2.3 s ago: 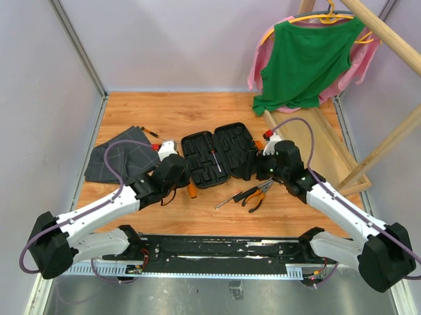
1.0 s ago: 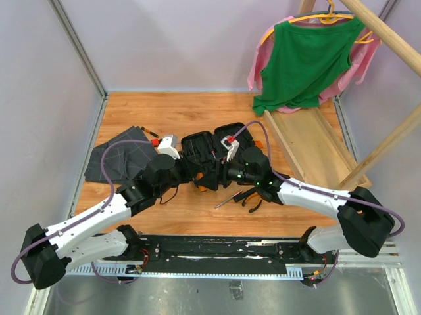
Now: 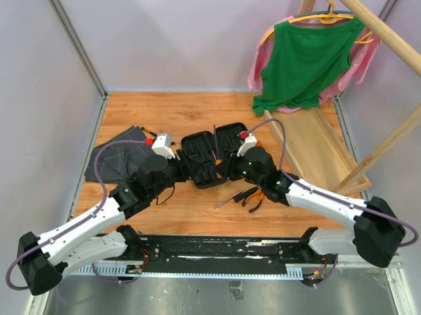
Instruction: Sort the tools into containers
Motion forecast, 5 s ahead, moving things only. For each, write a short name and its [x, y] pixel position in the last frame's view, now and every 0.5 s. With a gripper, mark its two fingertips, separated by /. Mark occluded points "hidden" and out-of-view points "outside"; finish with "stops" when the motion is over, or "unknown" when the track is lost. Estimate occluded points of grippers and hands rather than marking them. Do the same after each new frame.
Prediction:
orange-handled screwdriver: [218, 157] [226, 158] [231, 163] [229, 170] [222, 171] [227, 168] [220, 170] [214, 171] [213, 169] [214, 168] [209, 161]
robot's left gripper: [191, 163]/[202, 162] [190, 164]/[200, 163] [190, 165]/[200, 164] [187, 167]/[198, 167] [193, 174]/[205, 177] [192, 172]/[204, 174] [190, 169]/[202, 172] [204, 177]/[213, 183] [210, 184]/[212, 185] [210, 181]/[210, 181] [204, 172]/[204, 172]
robot's right gripper: [215, 167]/[219, 167] [234, 164]/[239, 161] [234, 166]/[237, 161] [231, 178]/[232, 172] [229, 174]/[228, 169] [240, 169]/[240, 164] [231, 183]/[230, 178] [223, 168]/[221, 164] [223, 165]/[221, 162] [228, 166]/[224, 156] [228, 178]/[238, 152]

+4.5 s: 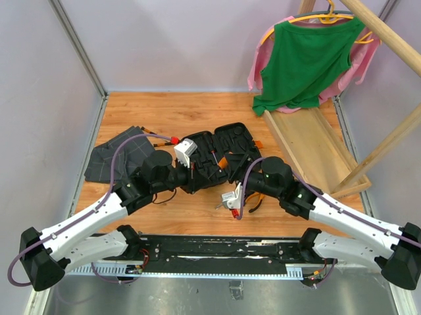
orange-handled screwdriver: [214, 168] [209, 161] [205, 156] [203, 153] [203, 153] [204, 154] [205, 155] [206, 155] [214, 156] [221, 157] [223, 159]
robot's left gripper: [210, 181]/[210, 181] [204, 172]/[205, 172] [201, 167]/[202, 167] [201, 163]/[201, 163] [200, 163]/[200, 163] [201, 164]/[201, 164] [203, 165]/[203, 165] [203, 165]/[204, 165] [200, 165]/[209, 167] [195, 161]/[203, 162] [200, 163]/[208, 166]
robot's right gripper: [228, 166]/[224, 156] [229, 178]/[238, 152] [227, 169]/[247, 152] [223, 162]/[244, 154] [227, 151]/[242, 153] [217, 146]/[226, 150] [212, 138]/[216, 142] [210, 138]/[212, 139] [215, 142]/[218, 143] [225, 140]/[229, 140] [222, 144]/[226, 143]

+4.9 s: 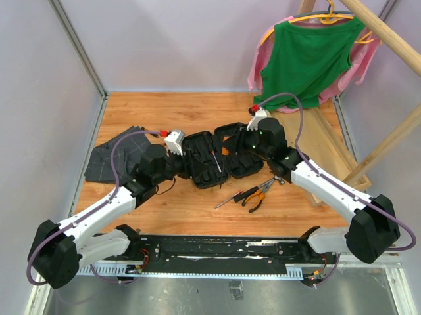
orange-handled screwdriver: [224, 159] [218, 158] [212, 157] [212, 156] [209, 154] [207, 157] [208, 162] [211, 169] [214, 175] [217, 178] [219, 178]
robot's left gripper: [200, 163]/[208, 166] [209, 168]/[216, 173] [212, 171]/[212, 171] [210, 170]/[210, 171] [207, 168]/[207, 168] [202, 170]/[203, 170] [204, 174]/[205, 174] [209, 183]/[210, 184] [211, 186]/[211, 187] [210, 187]/[212, 188] [200, 172]/[212, 182]
robot's right gripper: [222, 143]/[227, 143] [212, 140]/[216, 140] [219, 139]/[226, 138] [239, 149]/[254, 139] [237, 184]/[243, 158] [230, 194]/[226, 171] [223, 182]/[215, 169] [229, 172]/[219, 161] [230, 169]/[223, 160] [230, 166]/[226, 162] [233, 168]/[230, 163]

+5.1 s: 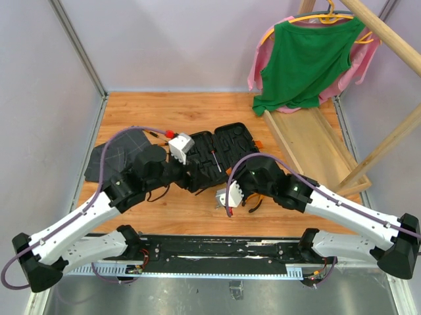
orange-handled screwdriver: [219, 178] [214, 183] [216, 174] [217, 167] [211, 161] [213, 161] [213, 161] [211, 162] stops
robot's left gripper: [195, 167]/[209, 177] [165, 150]/[186, 151] [160, 161]/[181, 158] [163, 163]/[180, 158] [164, 168]/[181, 164] [164, 169]/[181, 165] [164, 169]/[181, 165] [165, 170]/[182, 166] [165, 170]/[182, 166] [166, 165]/[184, 161] [178, 159]/[195, 155]
robot's right gripper: [234, 170]/[231, 165] [229, 186]/[230, 179] [225, 187]/[229, 182] [218, 181]/[222, 178] [209, 175]/[214, 174] [210, 175]/[216, 174] [211, 175]/[217, 174] [209, 177]/[217, 176] [210, 174]/[221, 173] [222, 159]/[243, 154] [230, 166]/[250, 162]

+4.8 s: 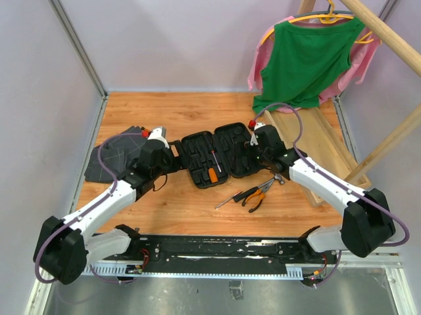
robot's left gripper: [173, 161]/[191, 157] [187, 156]/[200, 153] [193, 159]/[201, 156] [195, 158]/[201, 156] [195, 157]/[201, 155] [195, 158]/[201, 156] [198, 146]/[203, 144] [199, 146]/[201, 146] [201, 147]/[204, 147] stops
robot's right gripper: [233, 166]/[253, 162] [222, 169]/[234, 168] [210, 165]/[217, 164] [208, 167]/[213, 166] [210, 170]/[213, 170] [210, 174]/[215, 173] [214, 173]/[221, 172] [216, 175]/[221, 174] [215, 176]/[221, 175] stops

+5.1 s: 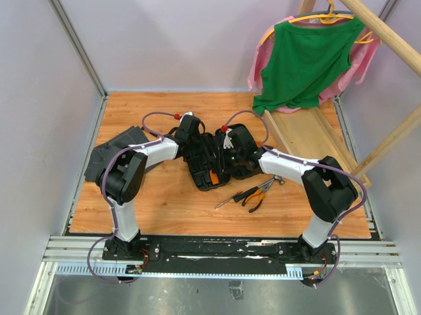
robot's left gripper: [202, 148]/[204, 147] [202, 148]/[204, 147] [203, 148]/[204, 147] [203, 147]/[204, 147] [204, 145]/[205, 145] [204, 148]/[205, 148] [205, 148]/[205, 148] [200, 154]/[203, 154] [186, 143]/[192, 143] [175, 157]/[182, 156] [176, 157]/[182, 157]
robot's right gripper: [212, 172]/[217, 171] [213, 177]/[217, 176] [214, 178]/[217, 177] [214, 178]/[216, 177] [213, 176]/[215, 176] [213, 177]/[216, 176] [214, 176]/[216, 176] [214, 177]/[216, 176] [218, 177]/[223, 175] [226, 161]/[234, 158] [222, 156]/[229, 153]

